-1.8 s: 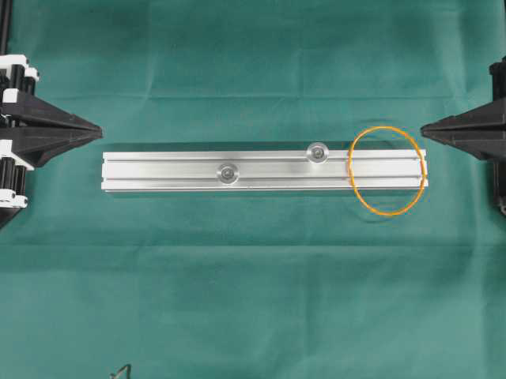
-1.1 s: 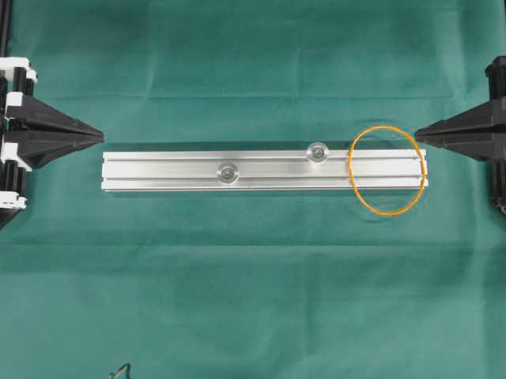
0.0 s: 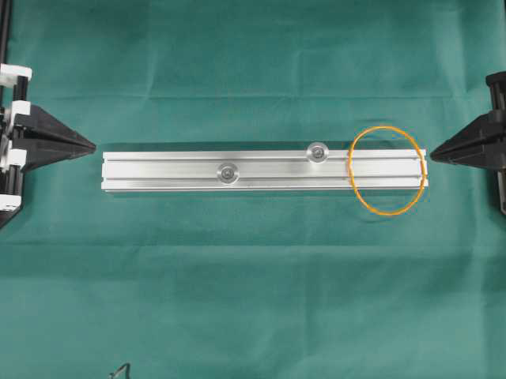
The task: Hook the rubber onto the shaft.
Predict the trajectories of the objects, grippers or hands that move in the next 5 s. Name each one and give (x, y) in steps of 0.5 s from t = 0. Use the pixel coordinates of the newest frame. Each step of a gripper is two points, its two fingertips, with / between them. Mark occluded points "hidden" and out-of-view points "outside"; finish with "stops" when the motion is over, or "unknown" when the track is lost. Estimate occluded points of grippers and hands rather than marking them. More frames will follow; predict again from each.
robot's right gripper: (435, 162)/(435, 160) (482, 167)/(482, 165) (483, 167)/(483, 165) (481, 193)/(483, 140) (481, 194)/(483, 139) (460, 193)/(462, 139) (420, 194)/(422, 139) (403, 194)/(406, 139) (404, 194)/(406, 139) (404, 194)/(406, 139) (405, 199)/(408, 145)

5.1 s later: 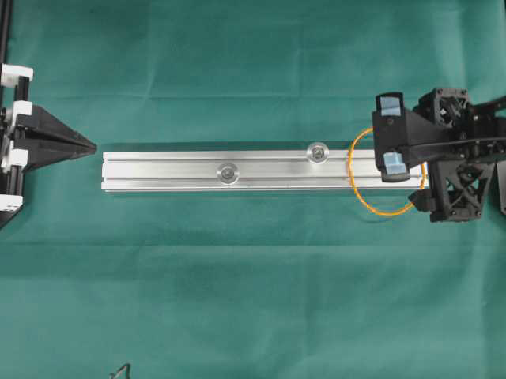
orange rubber band: (387, 171) (387, 171) (387, 171) (387, 171) (387, 171) (387, 171) (390, 172) (394, 170) (400, 159) (406, 148) (410, 141)
robot's right gripper: (406, 202)/(409, 149) (396, 227)/(397, 178) (384, 238)/(384, 190) (389, 241)/(390, 195) (386, 242)/(387, 197) (388, 221)/(388, 217) (388, 220)/(388, 217) (402, 211)/(402, 207) (421, 186)/(421, 181) (423, 182)/(423, 177) (423, 182)/(423, 177)

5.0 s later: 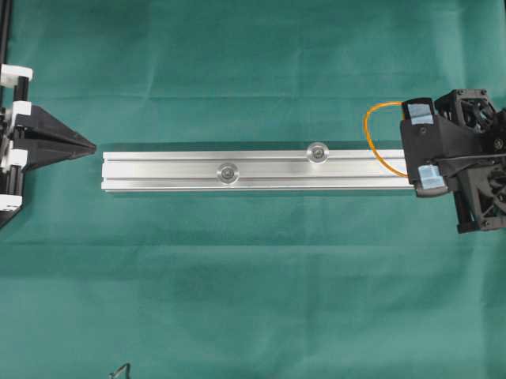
orange rubber band: (410, 141) (403, 141) (367, 139) (335, 138) (323, 138) (323, 139) (323, 146) (325, 154) (326, 157) (325, 160) (324, 161)
robot's right gripper: (423, 182)/(423, 177) (418, 182)/(418, 178) (382, 179)/(382, 174) (343, 176)/(343, 171) (333, 176)/(334, 171) (333, 176)/(333, 171) (333, 183)/(333, 178) (335, 190)/(335, 186) (335, 194)/(335, 189) stops

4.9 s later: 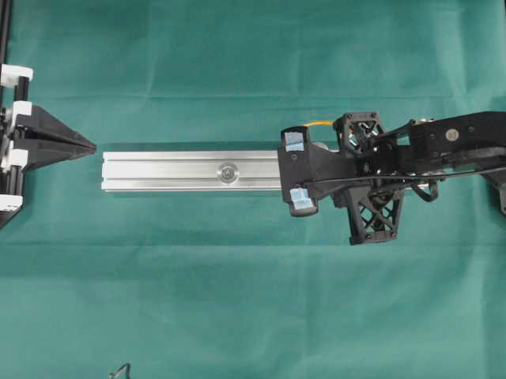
orange rubber band: (324, 160) (324, 164) (323, 167) (323, 178) (325, 188) (327, 194) (325, 194) (323, 194) (320, 194) (305, 188) (289, 176)
robot's right gripper: (332, 196)/(332, 191) (332, 196)/(332, 191) (331, 201)/(331, 196) (333, 213)/(333, 209) (335, 226)/(335, 221) (340, 244)/(339, 239) (336, 246)/(335, 242) (326, 249)/(327, 245) (318, 251)/(320, 248) (288, 236)/(290, 233) (246, 212)/(249, 209)

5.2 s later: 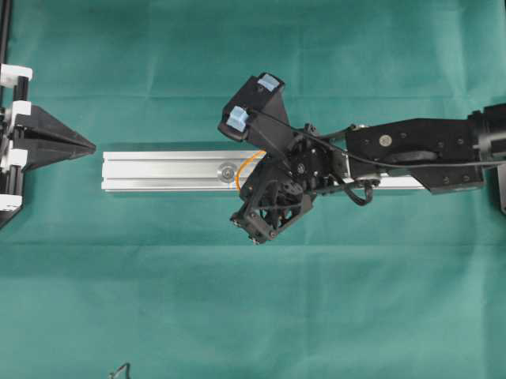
orange rubber band: (281, 171) (278, 166) (275, 163) (272, 161) (269, 160) (268, 159) (267, 158) (266, 160) (266, 162) (266, 164) (268, 166)
robot's right gripper: (240, 200)/(243, 197) (235, 188)/(238, 185) (226, 189)/(229, 186) (219, 181)/(222, 179) (209, 182)/(212, 180) (208, 178)/(210, 176) (205, 176)/(208, 174) (200, 181)/(204, 179) (200, 190)/(203, 188) (205, 200)/(208, 198) (219, 201)/(222, 199)

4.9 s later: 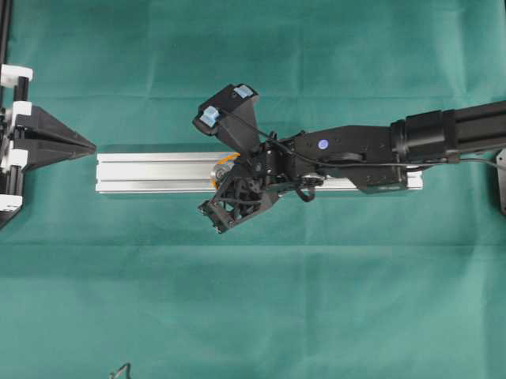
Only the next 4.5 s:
robot's right gripper: (218, 201)/(221, 200) (231, 200)/(233, 198) (252, 198)/(255, 196) (254, 197)/(256, 195) (244, 204)/(267, 187) (241, 203)/(270, 180) (250, 183)/(280, 158) (273, 153)/(303, 125) (282, 145)/(313, 117) unknown

